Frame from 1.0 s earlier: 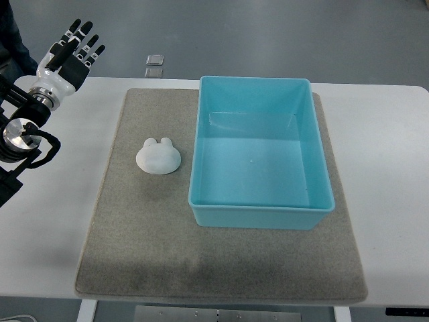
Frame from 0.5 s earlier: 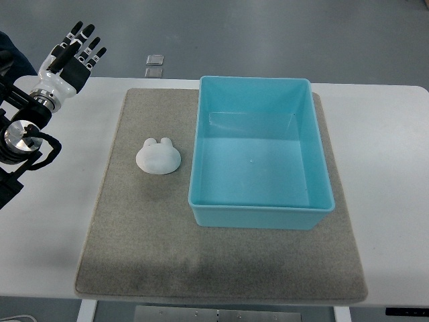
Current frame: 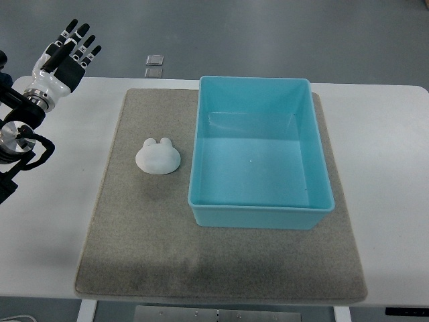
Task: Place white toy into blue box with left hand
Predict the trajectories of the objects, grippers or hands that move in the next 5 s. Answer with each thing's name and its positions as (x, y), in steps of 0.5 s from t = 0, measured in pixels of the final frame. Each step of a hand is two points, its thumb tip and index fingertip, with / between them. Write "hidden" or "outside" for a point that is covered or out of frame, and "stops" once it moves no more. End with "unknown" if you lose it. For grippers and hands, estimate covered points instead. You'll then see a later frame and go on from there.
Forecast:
white bunny toy: (158, 157) (158, 157) (158, 157) (158, 157) (158, 158) (157, 159) (156, 160) (195, 147) (235, 133) (245, 143) (247, 152)
black and white robot hand: (72, 42)/(76, 20) (119, 58)/(104, 25) (132, 101)/(132, 60) (144, 144)/(161, 94) (149, 156)/(164, 110) (152, 161)/(162, 122) (155, 166)/(160, 135) (194, 153)/(199, 119) (233, 139)/(239, 103) (240, 152)/(255, 118) (229, 156)/(253, 124)

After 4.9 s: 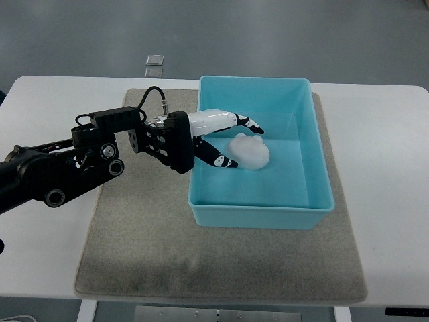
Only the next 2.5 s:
black and white robot hand: (237, 165)/(263, 133) (197, 114)/(205, 84) (158, 63)/(147, 36) (117, 33)/(99, 10) (89, 38)/(86, 15) (72, 42)/(77, 17)

